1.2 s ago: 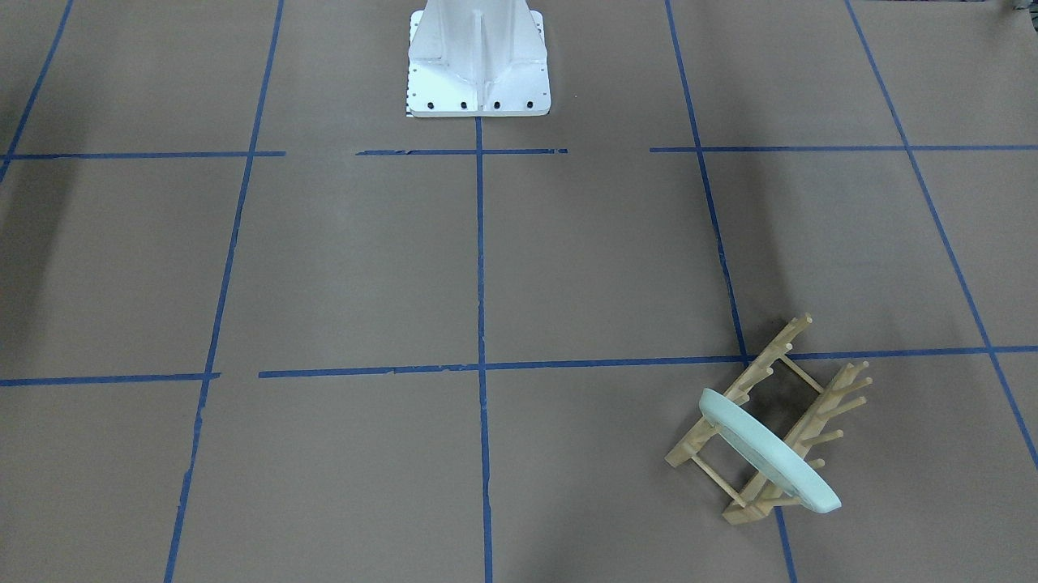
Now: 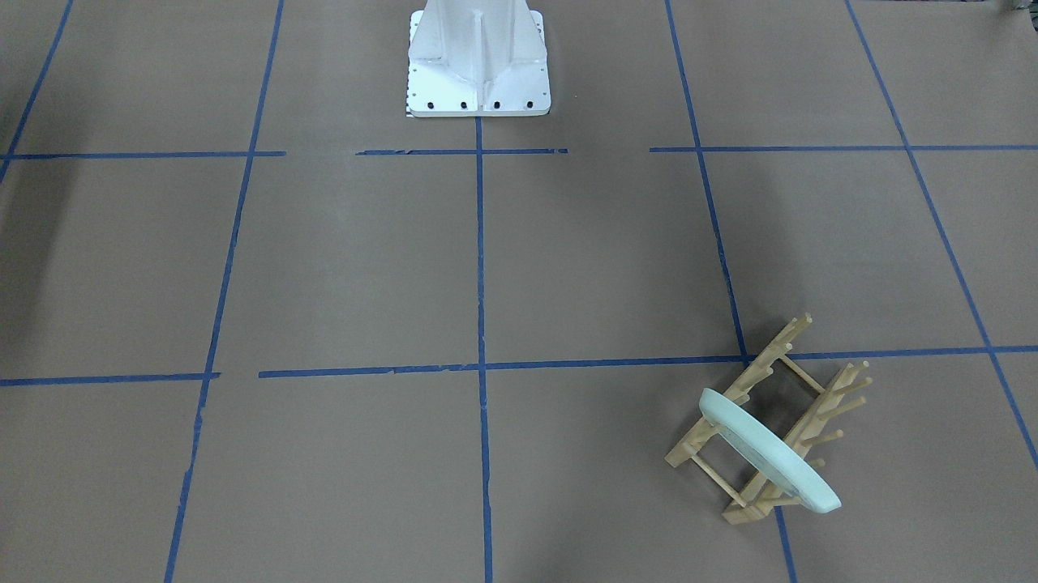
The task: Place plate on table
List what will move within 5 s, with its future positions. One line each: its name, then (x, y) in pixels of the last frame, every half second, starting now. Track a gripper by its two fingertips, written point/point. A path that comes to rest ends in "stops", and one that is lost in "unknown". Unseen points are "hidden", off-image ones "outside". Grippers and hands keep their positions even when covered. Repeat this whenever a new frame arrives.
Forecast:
pale mint plate: (770, 450) (770, 450) (770, 450) (770, 450) (770, 450) (782, 443) (813, 423) (845, 403) (827, 365) (724, 295) (667, 256)
robot's left gripper: outside outside/(1014, 271) (901, 361)/(867, 369) (819, 415)/(798, 440) (777, 434)/(754, 458) (762, 452)/(760, 454) (807, 451)/(806, 452) (883, 408)/(882, 409) (773, 284)/(771, 284) (633, 238)/(629, 238) (617, 239)/(613, 240)

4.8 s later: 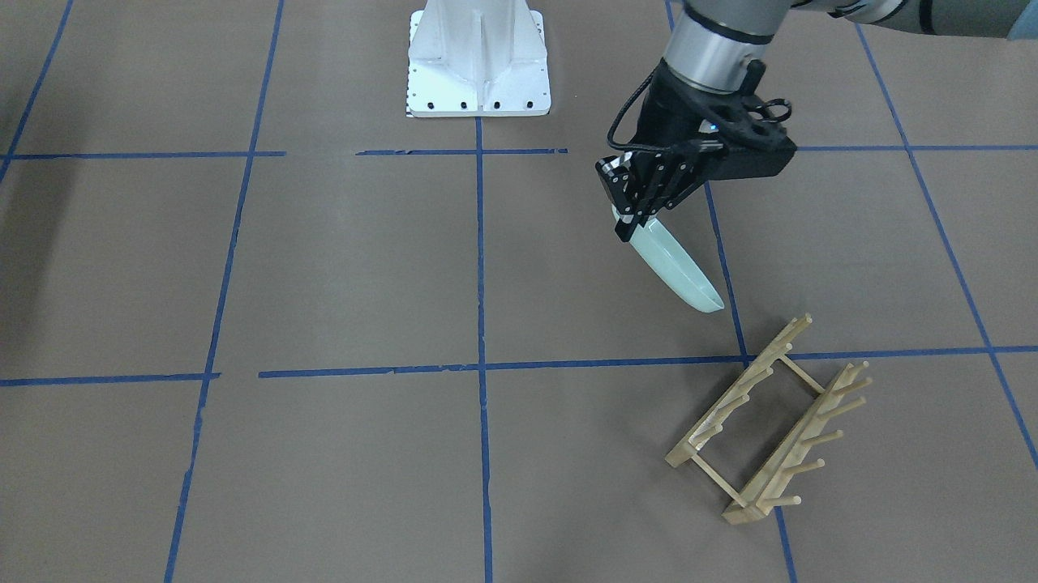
robot's left gripper: (621, 239)/(617, 240) (612, 242)/(608, 242) (614, 238)/(611, 238) (632, 235)/(603, 235) (657, 232)/(594, 230) (825, 265)/(739, 241) (1009, 274)/(916, 246) outside/(1029, 227) outside outside outside

